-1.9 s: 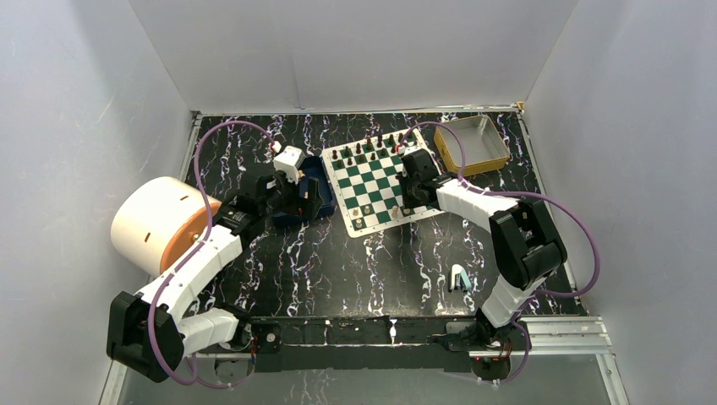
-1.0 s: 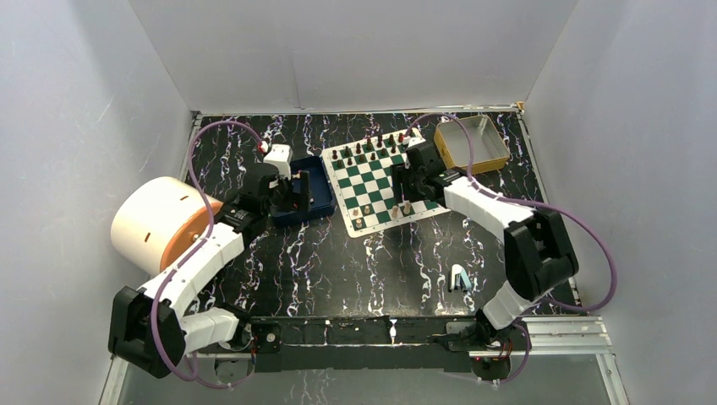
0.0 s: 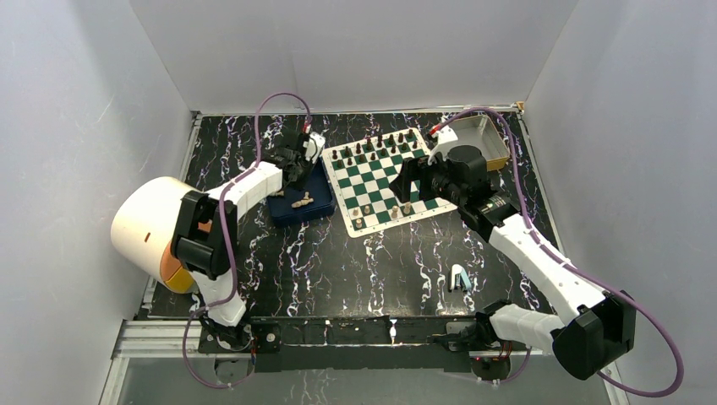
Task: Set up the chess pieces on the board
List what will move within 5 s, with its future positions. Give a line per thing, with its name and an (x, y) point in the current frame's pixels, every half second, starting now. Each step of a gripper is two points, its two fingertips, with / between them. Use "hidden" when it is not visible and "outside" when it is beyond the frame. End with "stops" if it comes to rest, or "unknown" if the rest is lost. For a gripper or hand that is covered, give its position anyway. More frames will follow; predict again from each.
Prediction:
light wooden chess piece: hidden hidden (276, 186) (276, 187) (281, 189) (301, 173) (311, 164) (322, 166) (335, 175) stops
light wooden chess piece: hidden hidden hidden hidden hidden hidden hidden (317, 173) (328, 182) stops
robot's left gripper: (292, 180)/(298, 183) (286, 176)/(291, 181) (287, 182)/(291, 187) (288, 180)/(293, 187) (296, 184)/(297, 186) (305, 165)/(307, 167) (308, 150)/(310, 151) (318, 158)/(320, 159) (331, 166)/(332, 168) (333, 171)/(334, 173) (334, 171)/(335, 173)
robot's right gripper: (391, 184)/(418, 177) (392, 184)/(419, 177) (395, 181)/(423, 174) (396, 181)/(424, 174) (396, 181)/(424, 174) (396, 185)/(424, 180) (384, 189)/(409, 185) (362, 185)/(372, 188) (348, 166)/(355, 171) (346, 170)/(351, 175) (343, 174)/(346, 178)

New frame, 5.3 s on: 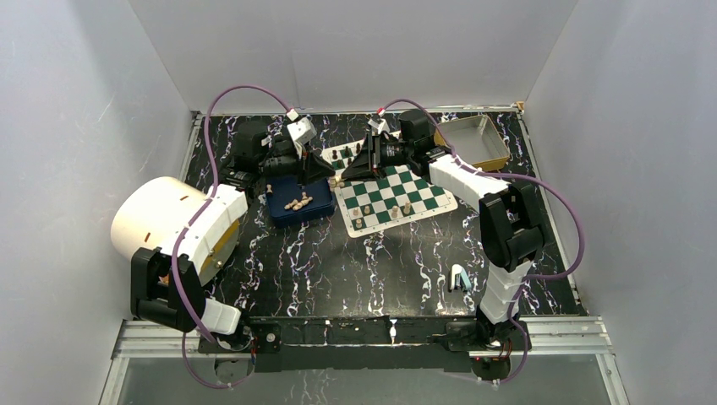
light wooden chess piece: (338, 179) (341, 179) hidden hidden hidden hidden hidden hidden hidden (431, 202) (431, 202)
light wooden chess piece: (332, 185) (330, 190) (321, 190) (311, 189) (311, 191) (313, 194) (315, 196) (315, 196) (315, 196) (317, 195) (328, 192)
robot's left gripper: (334, 169)/(336, 172) (332, 175)/(333, 178) (322, 174)/(324, 176) (309, 174)/(312, 176) (316, 182)/(319, 184) (317, 183)/(319, 185) (317, 183)/(319, 185) (317, 184)/(319, 186) (316, 185)/(319, 187) (317, 185)/(319, 187) (327, 174)/(329, 175)
robot's right gripper: (342, 175)/(344, 177) (347, 176)/(347, 177) (380, 164)/(381, 164) (423, 184)/(425, 184) (432, 202)/(434, 202) (431, 206)/(432, 206) (431, 201)/(432, 201) (431, 201)/(433, 201) (433, 201)/(435, 201) (428, 200)/(438, 200) (406, 179)/(419, 180)

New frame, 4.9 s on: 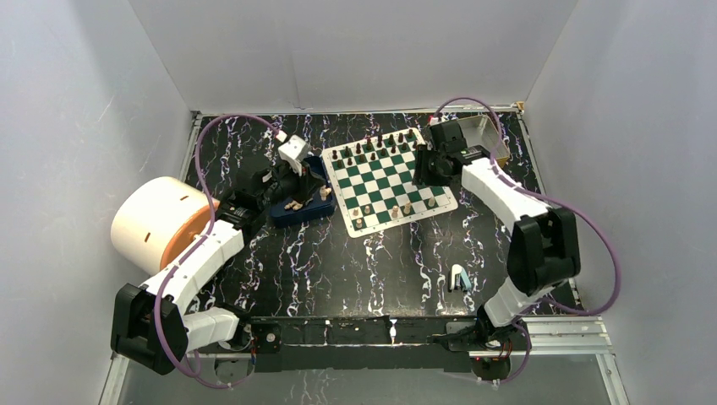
light wooden chess piece: (325, 192) (338, 189) (352, 185) (353, 187) (354, 189) hidden hidden hidden hidden hidden hidden
light wooden chess piece: hidden hidden hidden hidden hidden hidden hidden (350, 194) (331, 204) (322, 211) (317, 211)
robot's left gripper: (323, 179)/(326, 180) (333, 160)/(335, 161) (343, 167)/(344, 169) (347, 172)/(348, 173) (348, 173)/(349, 174) (348, 173)/(349, 175) (348, 173)/(349, 175) (346, 177)/(347, 179) (332, 191)/(333, 193) (324, 199)/(326, 201) (320, 198)/(321, 200)
robot's right gripper: (414, 183)/(428, 184) (378, 177)/(387, 183) (367, 173)/(369, 178) (362, 182)/(363, 189) (355, 185)/(356, 192) (356, 183)/(355, 187) (359, 185)/(359, 187) (367, 182)/(368, 183) (383, 181)/(385, 182) (394, 187)/(397, 187) (376, 197)/(379, 197)

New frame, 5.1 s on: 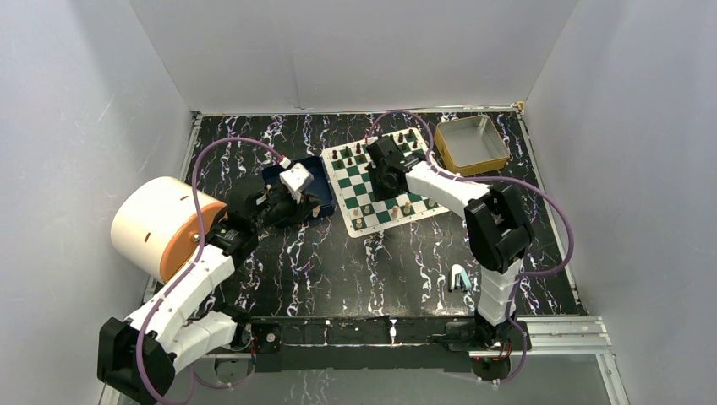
light wooden chess piece: (316, 211) (316, 211) (316, 211) (316, 211) (319, 209) (333, 193) (339, 173) (339, 164) (338, 159) (338, 163) (341, 164)
robot's left gripper: (319, 198)/(321, 200) (320, 199)/(322, 201) (320, 199)/(322, 201) (320, 199)/(322, 201) (319, 197)/(321, 199) (328, 178)/(330, 179) (324, 157)/(325, 156) (322, 148)/(322, 146) (324, 150)/(323, 148) (324, 152)/(324, 150) (322, 158)/(322, 157)
robot's right gripper: (377, 199)/(380, 199) (378, 206)/(381, 205) (378, 206)/(381, 205) (379, 207)/(382, 206) (375, 203)/(384, 202) (370, 190)/(382, 190) (363, 173)/(371, 172) (344, 179)/(352, 165) (345, 171)/(354, 157) (344, 167)/(346, 164) (362, 167)/(364, 165)

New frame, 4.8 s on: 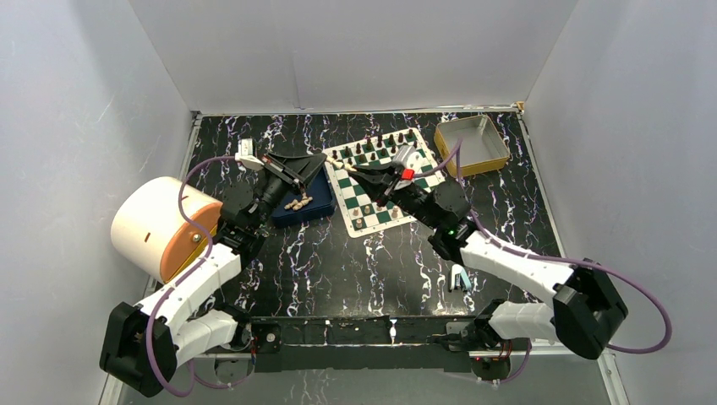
light wooden chess piece: (341, 164) hidden hidden hidden hidden (390, 202) (390, 202) hidden hidden hidden hidden
robot's left gripper: (324, 154)/(324, 153) (319, 164)/(321, 164) (319, 189)/(321, 191) (318, 192)/(320, 194) (317, 192)/(320, 194) (317, 193)/(320, 195) (317, 192)/(319, 195) (320, 193)/(322, 196) (331, 196)/(333, 198) (349, 187)/(351, 188) (361, 186)/(362, 186)
robot's right gripper: (350, 168)/(352, 166) (382, 164)/(385, 163) (405, 166)/(407, 166) (392, 183)/(394, 183) (390, 196)/(392, 196) (389, 201)/(392, 200) (389, 201)/(393, 200) (384, 196)/(397, 193) (390, 188)/(404, 185) (372, 205)/(384, 192) (359, 193)/(364, 185)

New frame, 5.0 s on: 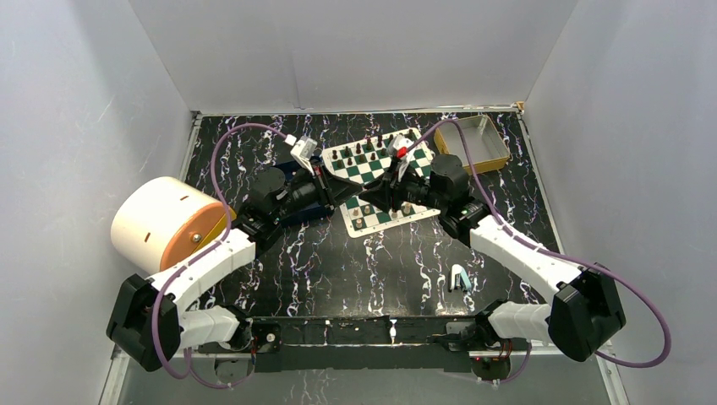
robot's left gripper: (361, 186)/(363, 187) (364, 185)/(368, 187) (362, 188)/(367, 190) (366, 193)/(370, 193) (368, 193)/(370, 193) (365, 190)/(367, 191) (382, 196)/(384, 198) (382, 199)/(384, 201) (383, 202)/(386, 203) (384, 209)/(386, 211) (384, 211)/(386, 212)
robot's right gripper: (359, 193)/(363, 186) (364, 196)/(365, 195) (364, 197)/(365, 195) (363, 198)/(364, 196) (363, 198)/(364, 195) (376, 228)/(395, 207) (418, 230)/(446, 228) (431, 221)/(457, 224) stops

